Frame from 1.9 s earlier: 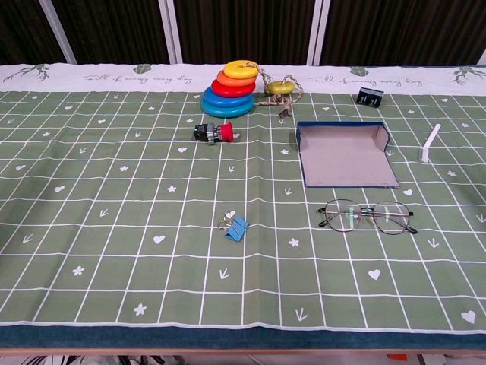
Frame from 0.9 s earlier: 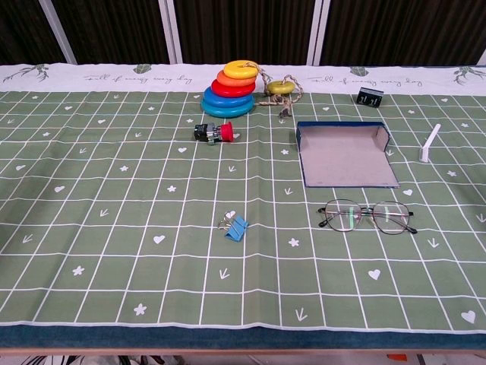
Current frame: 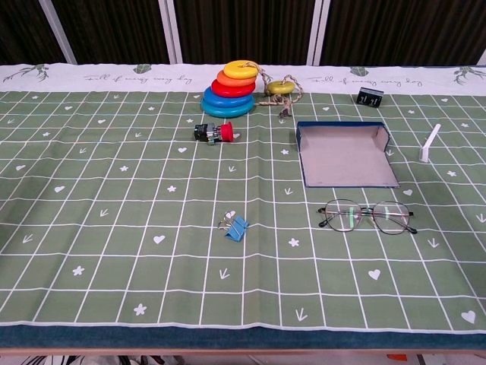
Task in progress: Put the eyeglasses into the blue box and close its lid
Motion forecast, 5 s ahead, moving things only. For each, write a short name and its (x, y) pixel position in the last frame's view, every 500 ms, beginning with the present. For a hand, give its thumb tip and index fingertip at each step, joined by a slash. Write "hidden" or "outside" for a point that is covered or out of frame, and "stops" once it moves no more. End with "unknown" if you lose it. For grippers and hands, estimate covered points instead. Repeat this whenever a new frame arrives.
thin-framed eyeglasses: (368, 217) (368, 217) (368, 217) (368, 217) (368, 217) (368, 217) (367, 214) (366, 209) (365, 193) (363, 143) (351, 130)
five-fingered robot hand: outside (418, 206)/(393, 160) (374, 202)/(364, 171) (368, 210)/(364, 186) (364, 212)/(365, 195) (362, 212)/(366, 201) (363, 209)/(368, 202) (363, 204)/(368, 200) (364, 186)/(368, 184) (362, 138)/(365, 135) (350, 124)/(353, 121)

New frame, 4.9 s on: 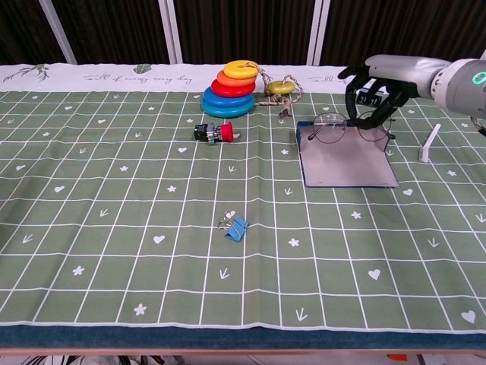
thin-framed eyeglasses: (352, 127) (351, 139) (346, 142) (345, 145) (345, 147) (345, 147) (345, 147) (345, 146) (344, 144) (345, 138) (347, 135)
five-fingered robot hand: (350, 122)/(353, 119) (349, 133)/(352, 131) (345, 137)/(347, 135) (345, 139)/(343, 136) (345, 138)/(333, 110) (361, 149)/(333, 109) (375, 167)/(339, 134) (373, 174)/(339, 146) (374, 171)/(342, 145) (372, 164)/(344, 138) (373, 161)/(345, 129)

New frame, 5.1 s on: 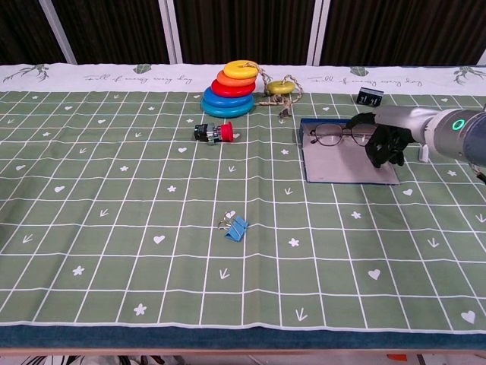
blue glasses box: (349, 151) (349, 151) (349, 151) (349, 151) (349, 151) (349, 149) (347, 142) (346, 133) (346, 132) (346, 133) (345, 137)
five-fingered robot hand: (373, 160)/(345, 128) (364, 176)/(342, 129) (359, 184)/(341, 141) (356, 186)/(339, 144) (355, 186)/(340, 148) (355, 181)/(341, 149) (356, 170)/(342, 148) (353, 155)/(342, 139) (350, 141)/(337, 125) (349, 149)/(339, 138) (345, 148)/(338, 137)

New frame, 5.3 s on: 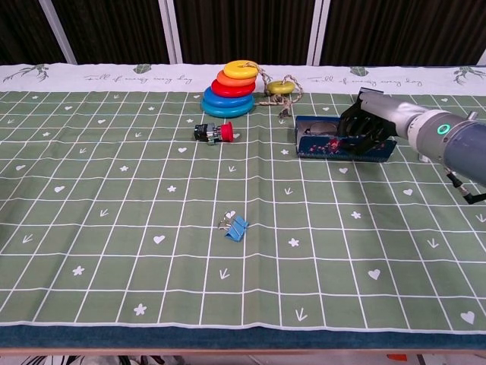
blue glasses box: (344, 139) (345, 158) (343, 157) (339, 150) (339, 151) (339, 155) (339, 155) (339, 155) (339, 159) stops
five-fingered robot hand: (342, 148)/(338, 136) (352, 154)/(349, 144) (344, 146)/(341, 135) (337, 138)/(335, 128) (335, 137)/(329, 123) (336, 137)/(321, 108) (341, 144)/(325, 103) (348, 163)/(330, 137) (345, 163)/(330, 140) (351, 166)/(330, 130) (363, 168)/(335, 114)

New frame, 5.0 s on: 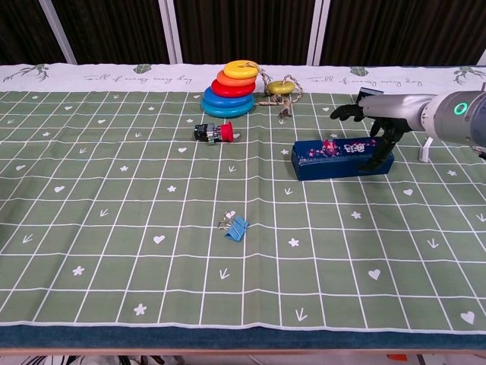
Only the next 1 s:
five-fingered robot hand: (358, 169)/(330, 117) (424, 153)/(401, 75) outside

